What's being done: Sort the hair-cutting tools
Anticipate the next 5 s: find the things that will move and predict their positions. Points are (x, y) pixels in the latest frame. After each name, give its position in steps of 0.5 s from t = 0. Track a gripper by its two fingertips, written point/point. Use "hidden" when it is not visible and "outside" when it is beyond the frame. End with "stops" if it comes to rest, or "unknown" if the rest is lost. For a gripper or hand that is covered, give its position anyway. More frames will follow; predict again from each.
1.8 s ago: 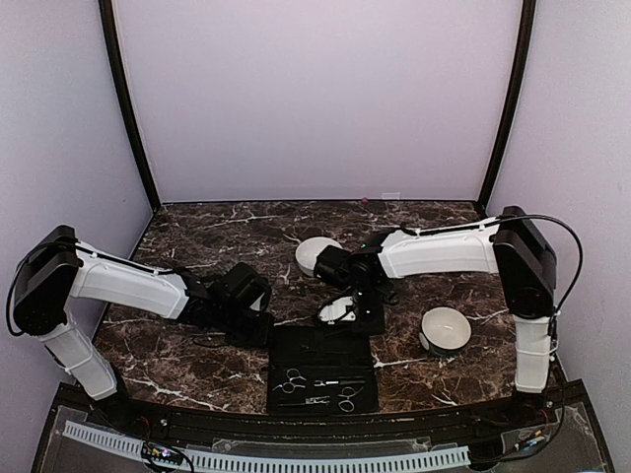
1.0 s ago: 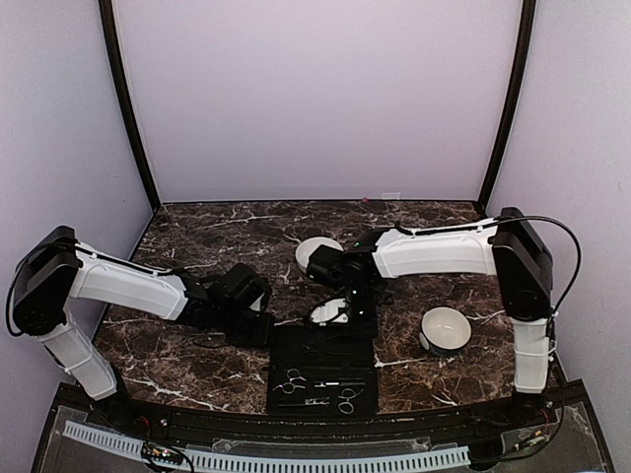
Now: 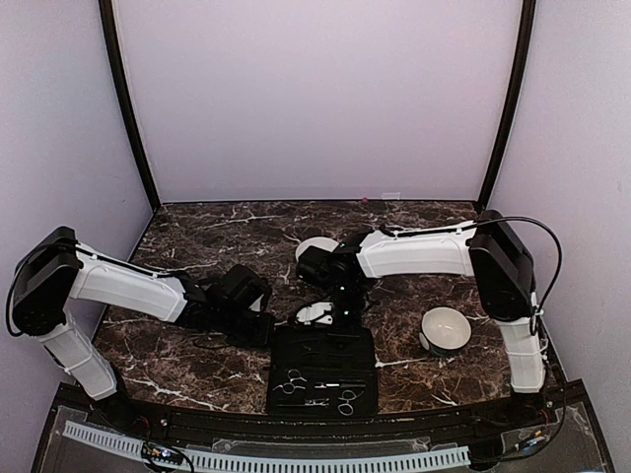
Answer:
black zippered tool case: (322, 370) (322, 370) (322, 370) (322, 370) (322, 370) (323, 368) (327, 353) (333, 337) (337, 349) (337, 355) (337, 357)
robot's left gripper: (277, 343)/(277, 343) (273, 338)/(276, 338) (274, 220)/(293, 228) (236, 207)/(275, 219) (243, 218)/(281, 225) (236, 214)/(275, 221) (249, 211)/(280, 222) (302, 254)/(302, 254) (342, 317)/(342, 317) (348, 344)/(348, 344) (354, 359)/(354, 359)
robot's right gripper: (339, 350)/(340, 344) (348, 352)/(348, 338) (360, 311)/(361, 293) (373, 248)/(388, 220) (359, 321)/(360, 310) (355, 325)/(355, 324) (353, 297)/(353, 297) (368, 298)/(368, 297) (379, 322)/(378, 312) (390, 332)/(388, 317) (390, 331)/(388, 316)

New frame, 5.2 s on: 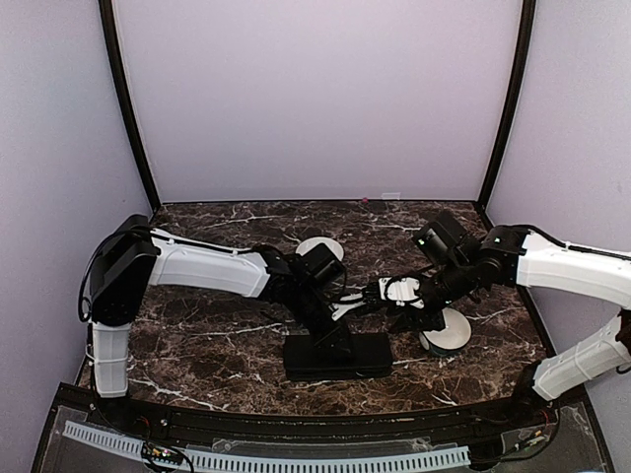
robot's left gripper: (353, 353)/(353, 353) (335, 301)/(337, 304) (332, 310)/(334, 312) (331, 311)/(333, 313) (331, 314)/(332, 315) (331, 313)/(332, 314) (331, 313)/(332, 314) (331, 313)/(332, 314) (315, 290)/(321, 295) (258, 317)/(273, 326) (261, 330)/(274, 340)
robot's right gripper: (391, 332)/(389, 316) (382, 362)/(377, 337) (369, 366)/(366, 339) (366, 373)/(363, 346) (364, 368)/(362, 342) (363, 364)/(361, 342) (360, 363)/(359, 341) (361, 356)/(359, 335) (364, 350)/(360, 319) (344, 356)/(340, 337) (345, 364)/(341, 351)

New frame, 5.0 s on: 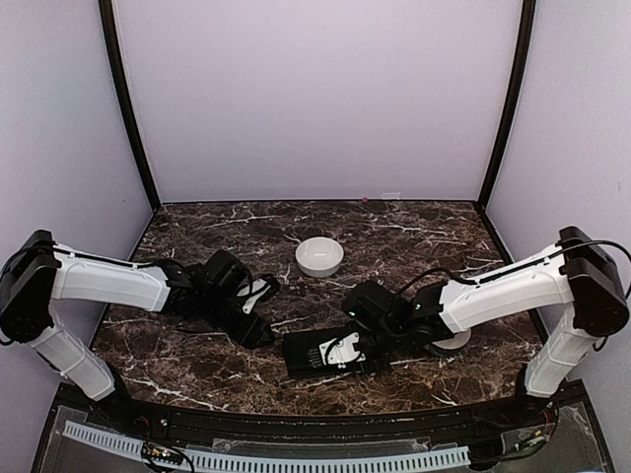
black zippered tool case: (336, 352) (336, 352) (336, 352) (336, 352) (335, 351) (341, 346) (342, 339) (337, 343) stops
robot's left gripper: (260, 331)/(274, 341) (273, 332)/(281, 342) (278, 336)/(283, 345) (279, 344)/(279, 344) (281, 378)/(281, 378) (296, 377)/(296, 377) (286, 349)/(286, 349) (282, 330)/(282, 330) (284, 329)/(284, 329) (288, 336)/(288, 336) (308, 365)/(308, 365)
robot's right gripper: (345, 365)/(341, 350) (347, 367)/(343, 353) (345, 367)/(341, 352) (345, 366)/(341, 351) (344, 365)/(340, 351) (358, 360)/(355, 340) (387, 337)/(386, 316) (370, 375)/(363, 351) (375, 370)/(366, 342) (374, 376)/(366, 352) (371, 376)/(365, 353)

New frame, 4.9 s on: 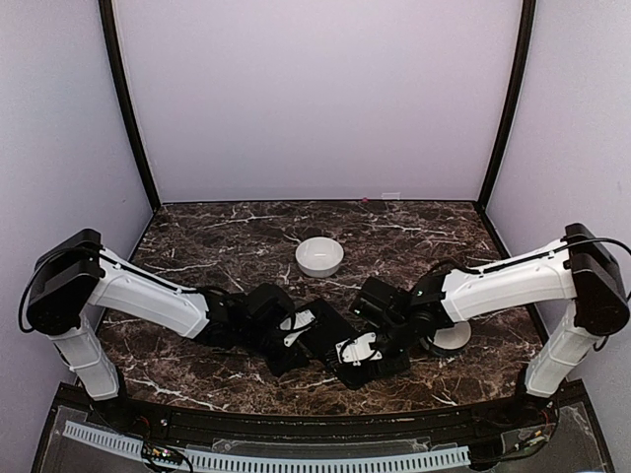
black zippered tool case: (337, 343) (333, 343) (309, 341) (309, 341) (309, 341) (308, 341) (308, 341) (305, 338) (298, 331) stops
robot's left gripper: (307, 364)/(307, 364) (308, 363)/(308, 363) (271, 338)/(271, 338) (270, 337)/(270, 337) (269, 338)/(269, 338) (272, 368)/(272, 368) (289, 395)/(289, 395) (287, 389)/(287, 389) (249, 354)/(249, 354) stops
robot's right gripper: (371, 376)/(365, 353) (353, 382)/(348, 358) (354, 371)/(348, 344) (348, 388)/(339, 363) (343, 381)/(329, 354) (342, 380)/(328, 358) (341, 380)/(328, 358) (334, 383)/(323, 360) (297, 407)/(283, 382) (333, 310)/(332, 287) (340, 326)/(339, 306)

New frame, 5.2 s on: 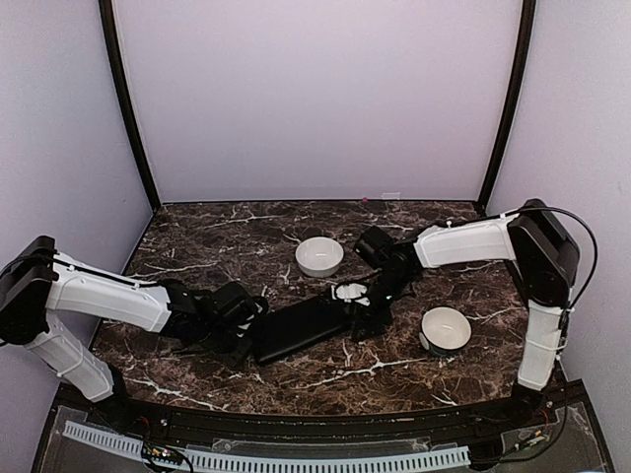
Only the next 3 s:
robot's left gripper: (245, 349)/(245, 349) (247, 344)/(247, 344) (248, 342)/(248, 342) (250, 356)/(250, 356) (252, 364)/(252, 364) (246, 353)/(254, 359) (204, 244)/(243, 264)
robot's right gripper: (354, 340)/(351, 319) (336, 325)/(332, 297) (326, 342)/(316, 315) (325, 341)/(316, 316) (325, 341)/(316, 316) (325, 340)/(317, 314) (349, 265)/(357, 224)

